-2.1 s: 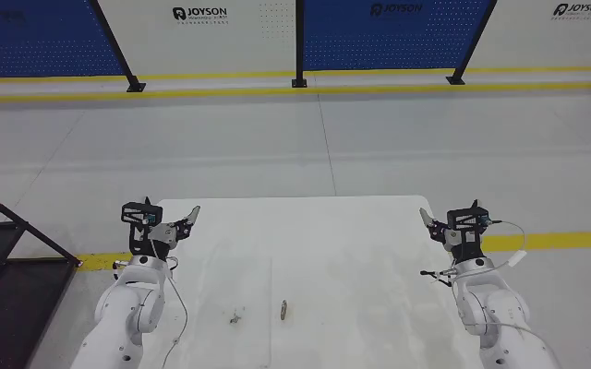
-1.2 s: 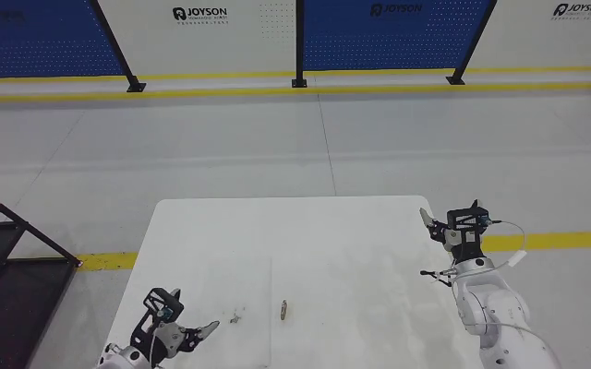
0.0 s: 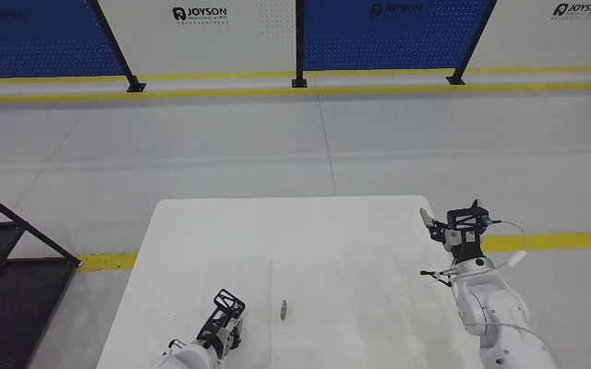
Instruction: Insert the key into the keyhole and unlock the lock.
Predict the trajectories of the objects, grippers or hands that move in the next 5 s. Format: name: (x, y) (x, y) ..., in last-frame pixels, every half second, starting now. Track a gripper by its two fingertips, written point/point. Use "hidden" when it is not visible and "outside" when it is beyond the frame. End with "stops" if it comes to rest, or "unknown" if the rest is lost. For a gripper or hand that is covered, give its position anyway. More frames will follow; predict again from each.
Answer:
robot's left gripper: (230, 314)/(245, 324) (233, 312)/(241, 319) (236, 313)/(236, 313) (232, 308)/(232, 308) (234, 298)/(234, 299) (217, 302)/(217, 303) stops
robot's right gripper: (416, 210)/(475, 202) (416, 210)/(475, 202) (416, 210)/(475, 202) (416, 210)/(475, 202) (416, 210)/(475, 202) (401, 221)/(458, 209) (301, 321)/(335, 280) (270, 336)/(302, 296) (276, 316)/(292, 298) (272, 317)/(288, 299) (275, 309)/(283, 300)

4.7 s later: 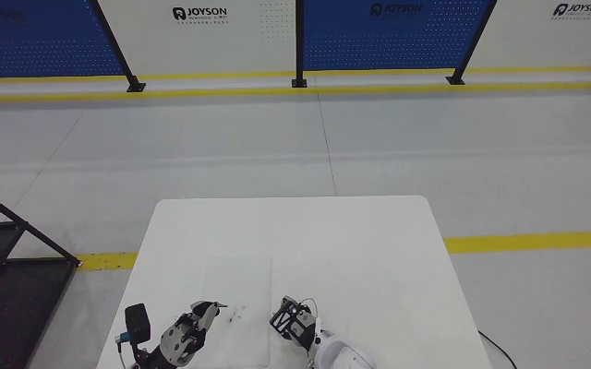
small silver key: (220, 305) (220, 305) (222, 304) (224, 302) (230, 298) (242, 296) (251, 290) (256, 281) (258, 281) (259, 281) (262, 282)
brass padlock: (284, 310) (282, 307) (292, 291) (302, 276) (303, 272) (300, 274) (294, 274) (287, 274) (284, 277) stops
robot's left gripper: (217, 302)/(218, 303) (217, 302)/(218, 303) (219, 297)/(219, 298) (219, 298)/(219, 299) (224, 297)/(224, 297) (238, 292)/(238, 292) (241, 292)/(241, 292) (248, 279)/(248, 279) (252, 279)/(251, 279) (254, 279)/(254, 280) (257, 280)/(257, 280)
robot's right gripper: (272, 315)/(287, 297) (279, 304)/(279, 303) (296, 272)/(297, 272) (302, 266)/(303, 265) (302, 264)/(302, 264) (296, 269)/(296, 269) (296, 269)/(296, 268) (283, 269)/(283, 269) (281, 271)/(281, 271) (278, 272)/(279, 271) (275, 274)/(275, 273)

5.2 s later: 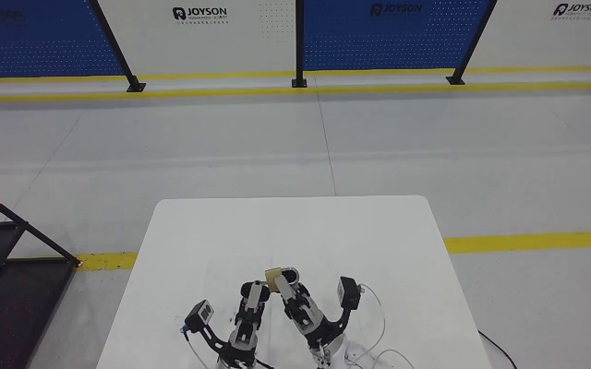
small silver key: (264, 283) (266, 285) (264, 289) (263, 290) (265, 292) (267, 295) (268, 296) (269, 296) (269, 295) (268, 298) (267, 301)
brass padlock: (280, 279) (284, 280) (283, 284) (281, 285) (280, 286) (280, 287) (281, 288) (281, 288) stops
robot's left gripper: (258, 280)/(258, 281) (255, 275)/(247, 296) (255, 280)/(253, 291) (256, 282)/(255, 288) (257, 287)/(257, 288) (262, 292)/(262, 292) (260, 287)/(262, 300) (264, 292)/(265, 298) (264, 293)/(264, 293) (264, 300)/(265, 300) (265, 301)/(266, 301)
robot's right gripper: (275, 275)/(275, 274) (281, 275)/(281, 275) (279, 279)/(279, 278) (277, 280)/(277, 280) (274, 282)/(275, 282) (274, 284)/(274, 283) stops

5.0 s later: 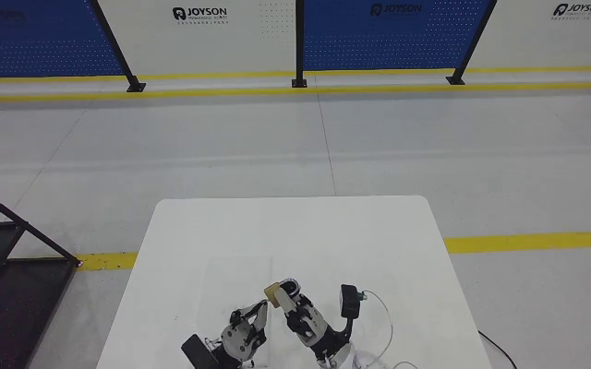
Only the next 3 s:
small silver key: (267, 301) (265, 301) (265, 301) (269, 292) (242, 318) (241, 313) (244, 312)
brass padlock: (280, 292) (278, 292) (279, 292) (282, 284) (248, 308) (250, 305) (255, 306)
robot's left gripper: (265, 301)/(266, 301) (262, 301)/(263, 301) (262, 302)/(262, 302) (222, 288)/(254, 330) (194, 301)/(195, 329) (189, 298)/(190, 324) (189, 298)/(190, 324)
robot's right gripper: (275, 288)/(275, 287) (274, 288)/(275, 287) (275, 288)/(276, 287) (277, 280)/(277, 279) (242, 306)/(243, 306) (233, 312)/(248, 304) (236, 312)/(272, 293)

